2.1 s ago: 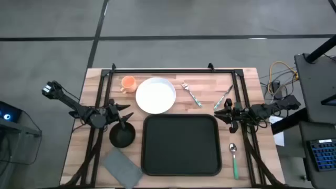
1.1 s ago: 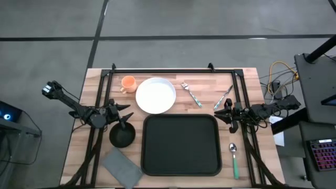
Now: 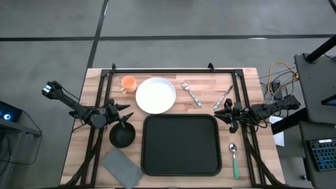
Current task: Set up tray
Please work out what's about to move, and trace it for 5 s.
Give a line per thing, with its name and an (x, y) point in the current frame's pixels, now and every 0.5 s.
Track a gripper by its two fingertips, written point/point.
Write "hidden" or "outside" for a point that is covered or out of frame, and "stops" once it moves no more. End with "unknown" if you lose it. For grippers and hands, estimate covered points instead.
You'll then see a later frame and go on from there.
robot's left gripper: (131, 107)/(134, 113) (131, 107)/(134, 113) (131, 106)/(134, 113) (121, 89)/(126, 94) (125, 78)/(131, 82) (129, 81)/(134, 85) (128, 84)/(134, 88) (130, 84)/(135, 88) (131, 87)/(131, 87) (133, 88)/(133, 88) (146, 114)/(146, 114)
robot's right gripper: (214, 115)/(214, 113) (214, 115)/(214, 113) (214, 112)/(214, 109) (212, 114)/(212, 110) (211, 117)/(211, 113) (209, 120)/(209, 116) stops

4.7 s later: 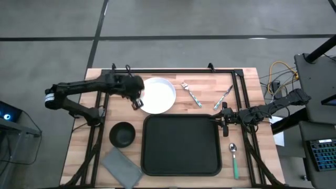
robot's left gripper: (140, 96)/(140, 96) (150, 123)/(150, 123) (156, 129)/(156, 129) (154, 130)/(154, 130) (153, 129)/(153, 130) (153, 113)/(154, 116) (142, 93)/(142, 96) (138, 98)/(136, 103) (138, 103)/(136, 108) (142, 103)/(140, 108) (144, 105)/(142, 110)
robot's right gripper: (209, 120)/(209, 118) (209, 120)/(209, 118) (209, 120)/(209, 117) (209, 120)/(209, 118) (209, 122)/(209, 120) (208, 114)/(209, 110) (203, 117)/(204, 112) stops

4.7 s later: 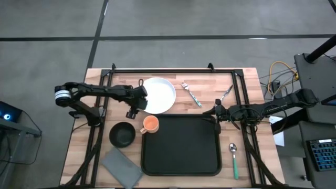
white plate: (156, 96) (154, 94) (152, 92) (159, 101) (172, 118) (182, 132) (180, 136) (178, 140) stops
robot's left gripper: (141, 105)/(139, 110) (144, 106)/(144, 108) (143, 105)/(143, 105) (160, 110)/(160, 110) (168, 139)/(168, 139) (172, 149)/(172, 149) (171, 155)/(171, 155) (168, 161)/(168, 161) (168, 158)/(167, 161) (151, 142)/(152, 146) (128, 148)/(130, 150)
robot's right gripper: (202, 118)/(202, 114) (202, 118)/(202, 114) (202, 118)/(202, 115) (203, 118)/(203, 116) (207, 111)/(208, 109) (209, 103)/(211, 102) (209, 105)/(210, 103) (208, 105)/(209, 103) (207, 106)/(208, 104) stops

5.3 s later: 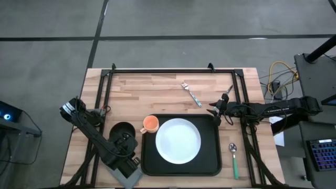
black bowl: (122, 135) (122, 135) (119, 134) (116, 133) (138, 125) (164, 121) (175, 136) stops
robot's left gripper: (129, 148)/(131, 151) (126, 144)/(131, 148) (126, 143)/(129, 146) (125, 143)/(125, 143) (142, 134)/(142, 134) (165, 139)/(165, 139) (172, 150)/(172, 150) (171, 151)/(171, 151) (175, 146)/(174, 150) (175, 146)/(175, 150) (174, 140)/(174, 145)
robot's right gripper: (207, 109)/(209, 105) (207, 110)/(209, 105) (207, 110)/(209, 105) (207, 110)/(209, 105) (207, 110)/(209, 105) (207, 110)/(209, 105) (207, 110)/(209, 105) (207, 111)/(209, 107) (207, 116)/(207, 112) (209, 137)/(207, 132) (204, 144)/(203, 139)

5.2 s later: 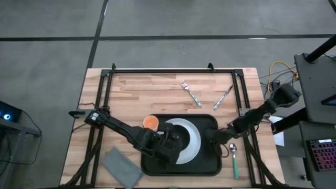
gray napkin: (122, 168) (122, 168) (122, 168) (122, 168) (122, 168) (122, 168) (122, 168) (122, 168) (123, 169) (125, 167) (129, 162)
robot's left gripper: (173, 142)/(173, 147) (173, 143)/(172, 148) (156, 149)/(157, 154) (133, 152)/(136, 155) (119, 152)/(121, 155) (112, 148)/(115, 151) (111, 149)/(115, 152) (111, 150)/(115, 153) (116, 155)/(116, 155) (115, 154)/(115, 154) (125, 158)/(125, 158)
robot's right gripper: (203, 145)/(202, 140) (198, 146)/(197, 141) (207, 142)/(206, 137) (209, 139)/(208, 134) (211, 139)/(210, 133) (211, 139)/(210, 133) (213, 138)/(212, 133) (212, 139)/(211, 134) (211, 137)/(210, 132) (209, 136)/(208, 131) (204, 132)/(203, 126)

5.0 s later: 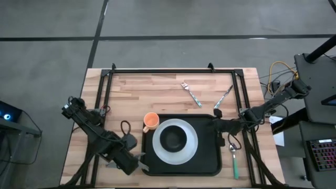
gray napkin: (129, 162) (140, 154) (151, 144) (159, 131) (168, 118) (172, 117) (172, 117) (173, 115) (176, 115) (179, 120) (194, 137)
robot's left gripper: (125, 158)/(125, 158) (131, 152)/(131, 152) (146, 131)/(146, 131) (163, 108)/(163, 108) (169, 103)/(169, 103) (167, 106)/(167, 106) (168, 107)/(168, 107) (172, 104)/(172, 104) (172, 106)/(172, 106) (172, 111)/(172, 112) (161, 103)/(161, 105)
robot's right gripper: (204, 132)/(203, 126) (200, 131)/(199, 124) (196, 124)/(196, 117) (182, 109)/(183, 102) (170, 111)/(172, 104) (174, 108)/(175, 101) (172, 110)/(174, 103) (171, 110)/(173, 103) (172, 111)/(173, 105) (174, 111)/(174, 110) (197, 116)/(197, 116)

